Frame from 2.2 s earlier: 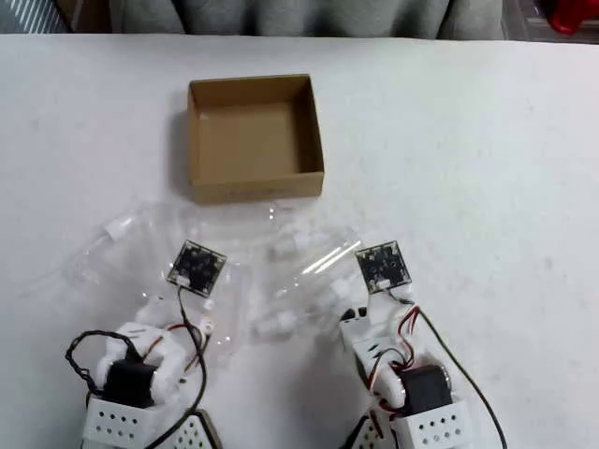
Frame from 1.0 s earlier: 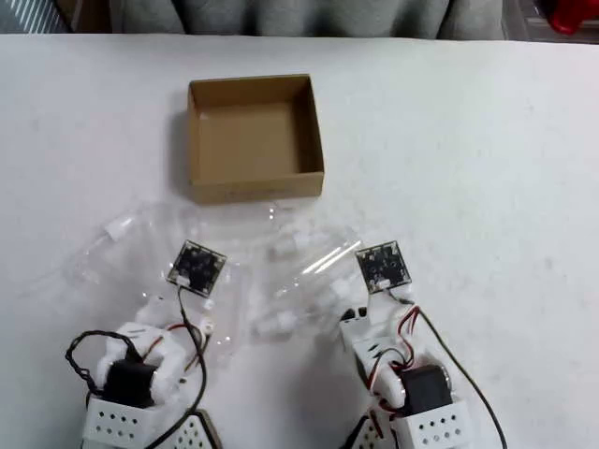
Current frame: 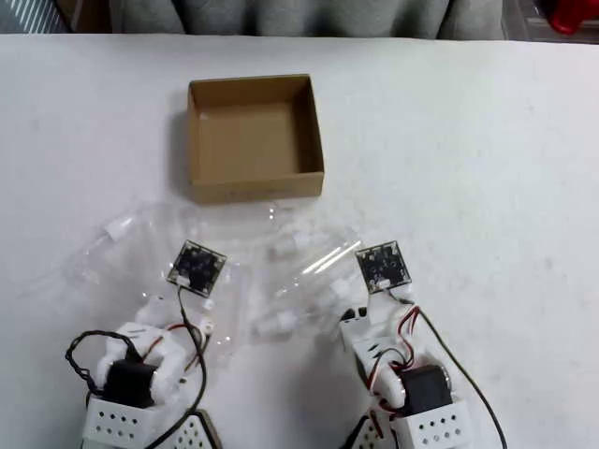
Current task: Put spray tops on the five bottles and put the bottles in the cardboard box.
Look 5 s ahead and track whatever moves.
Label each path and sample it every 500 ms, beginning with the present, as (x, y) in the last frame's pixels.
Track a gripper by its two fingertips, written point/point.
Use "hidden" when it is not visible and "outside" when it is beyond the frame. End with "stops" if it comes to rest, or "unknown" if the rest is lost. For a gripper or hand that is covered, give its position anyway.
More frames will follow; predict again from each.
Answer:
clear plastic bottle: (159, 253) (159, 253) (159, 254) (159, 256) (157, 261) (154, 269) (149, 274) (138, 265) (126, 258) stops
left gripper: (187, 283)/(203, 289) (180, 273)/(206, 280) (145, 257)/(174, 260) (110, 240)/(142, 240) (100, 232)/(142, 230) (108, 229)/(163, 227) (115, 229)/(180, 226) (110, 230)/(175, 225) (81, 221)/(149, 208) (58, 244)/(124, 232) (38, 274)/(100, 262)
right gripper: (350, 310)/(362, 308) (350, 310)/(362, 308) (350, 310)/(362, 308) (350, 310)/(362, 308) (352, 309)/(364, 307) (354, 308)/(366, 307) (357, 308)/(368, 306) (358, 307)/(370, 306) stops

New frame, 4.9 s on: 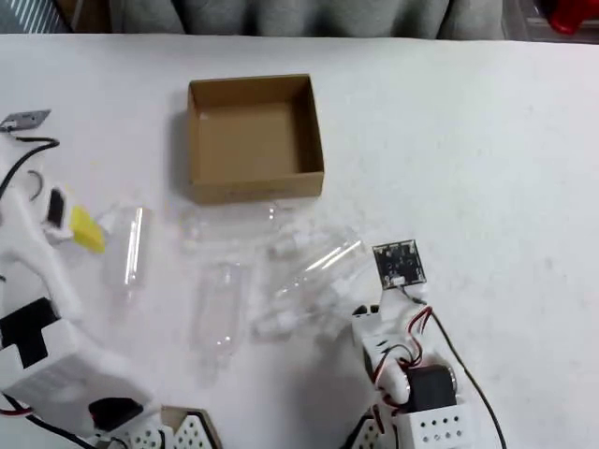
clear plastic bottle: hidden (75, 341) (69, 336) (66, 333) (74, 325) (94, 307) (122, 281) (112, 279) (109, 279) (109, 284) (110, 289)
clear plastic bottle: (126, 254) (126, 254) (126, 254) (126, 254) (126, 254) (131, 254) (144, 254) stops
left gripper: (39, 262)/(103, 251) (34, 320)/(89, 307) (46, 332)/(92, 352) (52, 326)/(97, 368) (60, 316)/(99, 367) (70, 299)/(102, 352) (82, 276)/(112, 325) (70, 262)/(92, 307) (70, 262)/(75, 313) (76, 271)/(82, 324) (82, 280)/(89, 335)

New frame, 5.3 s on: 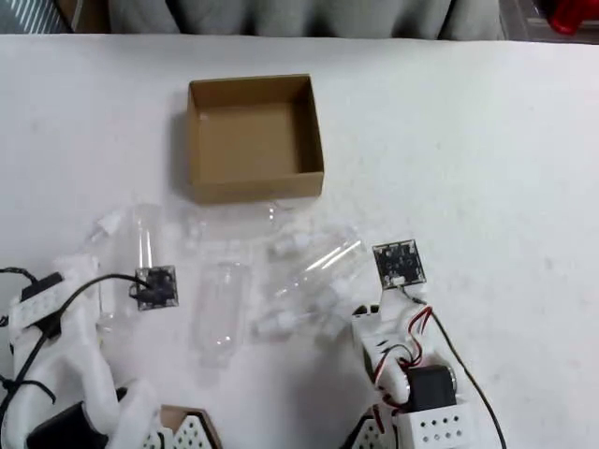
clear plastic bottle: (110, 292) (107, 294) (103, 296) (64, 301) (7, 307) hidden hidden hidden (1, 309) hidden hidden
left gripper: (86, 285)/(94, 341) (82, 289)/(103, 344) (77, 293)/(112, 346) (45, 299)/(91, 343) (0, 308)/(48, 335) (0, 311)/(41, 327) (0, 310)/(33, 323) (0, 314)/(37, 326) (0, 316)/(33, 328) (1, 315)/(30, 324) (2, 311)/(43, 319)

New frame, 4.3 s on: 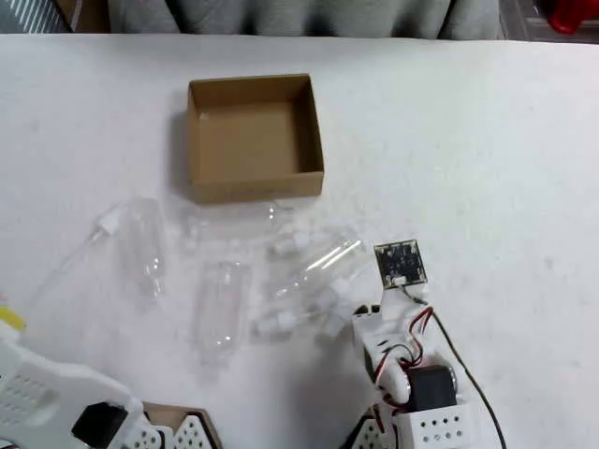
clear plastic bottle: hidden hidden hidden (4, 307) (6, 306) (8, 305) (9, 304) (21, 297) (56, 284) (67, 281) (57, 286)
left gripper: (0, 316)/(25, 326) (2, 313)/(38, 321) (3, 309)/(50, 316) (5, 306)/(60, 310) (6, 304)/(61, 305) (7, 301)/(63, 300) (7, 299)/(61, 296) (15, 287)/(66, 285) (45, 273)/(97, 275) (54, 272)/(105, 274) (45, 278)/(95, 278)
right gripper: (363, 306)/(374, 305) (364, 306)/(375, 305) (365, 305)/(376, 304) (366, 305)/(377, 304) (366, 305)/(377, 304) (366, 305)/(377, 304) (366, 305)/(377, 304) (368, 304)/(378, 304) (400, 290)/(413, 292) (412, 280)/(432, 272) (365, 297)/(391, 264)

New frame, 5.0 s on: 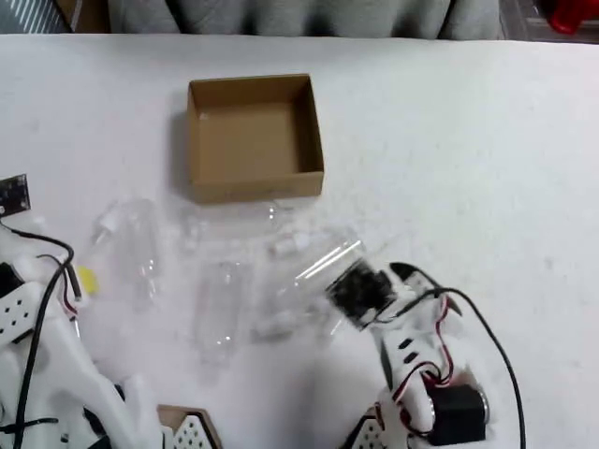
clear plastic bottle: (57, 286) (54, 287) (51, 288) (52, 288) (53, 290) (53, 290) (51, 288) (52, 285) (57, 269) (103, 247) (159, 220)
left gripper: (45, 278)/(95, 278) (41, 279)/(89, 278) (37, 281)/(84, 278) (38, 281)/(84, 278) (39, 283)/(86, 280) (39, 282)/(86, 279) (37, 279)/(83, 277) (38, 276)/(85, 273) (40, 256)/(88, 251) (83, 226)/(136, 223) (139, 194)/(197, 194)
right gripper: (365, 297)/(391, 264) (335, 319)/(358, 282) (304, 341)/(326, 300) (294, 339)/(294, 296) (285, 341)/(284, 297) (285, 344)/(279, 305) (285, 339)/(279, 308) (291, 325)/(288, 305) (297, 293)/(305, 275) (327, 255)/(345, 244) (353, 194)/(377, 187)

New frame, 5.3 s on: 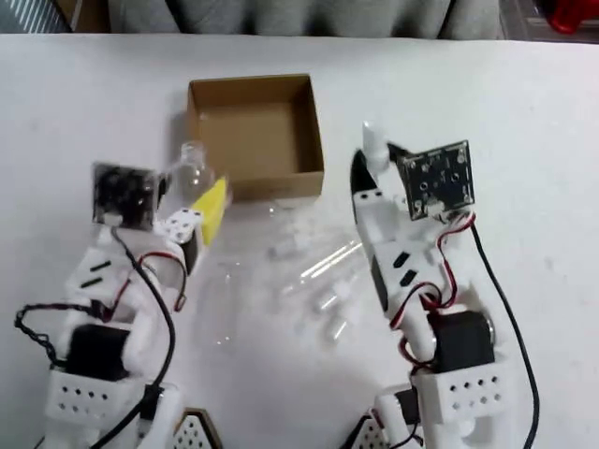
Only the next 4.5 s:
clear plastic bottle: (184, 201) (184, 198) (215, 210) (216, 214) stops
white spray top with tube: (376, 154) (314, 108) (245, 33) (222, 64) (211, 75) (206, 108) (208, 156) (212, 159) hidden hidden
left gripper: (166, 175)/(226, 177) (166, 171)/(226, 172) (196, 180)/(256, 184) (200, 179)/(259, 191) (201, 179)/(259, 192) (201, 180)/(259, 193) (200, 182)/(259, 195) stops
right gripper: (359, 149)/(387, 143) (295, 97)/(332, 86) (220, 30)/(270, 11) (197, 62)/(235, 38) (186, 74)/(221, 50) (185, 108)/(215, 87) (189, 155)/(217, 135) (195, 147)/(224, 134) (196, 143)/(221, 135) (192, 142)/(210, 136)

